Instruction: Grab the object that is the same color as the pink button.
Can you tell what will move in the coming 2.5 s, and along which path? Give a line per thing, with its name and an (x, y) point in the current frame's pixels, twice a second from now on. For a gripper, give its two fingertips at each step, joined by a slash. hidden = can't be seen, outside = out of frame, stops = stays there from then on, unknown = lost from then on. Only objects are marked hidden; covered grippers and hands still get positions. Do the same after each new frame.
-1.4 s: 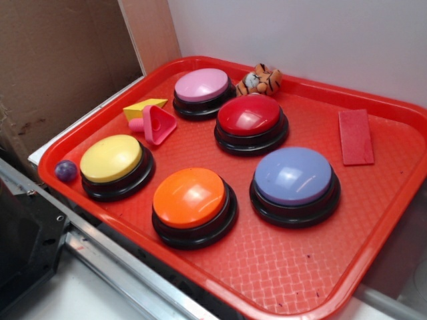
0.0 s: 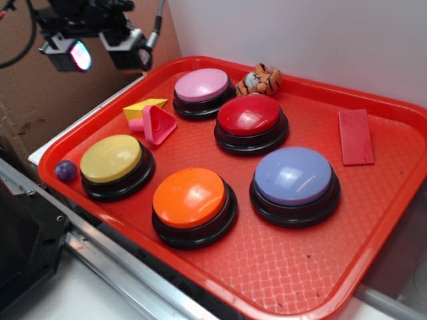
pink triangular toy screw: (155, 125) (155, 125) (155, 124) (157, 120) (154, 118) (147, 87)
robot's right gripper: (92, 69)/(141, 68) (131, 102)/(176, 101) (145, 122)/(189, 126) (157, 128)/(180, 131) (156, 124)/(169, 126) (146, 83)/(160, 84)

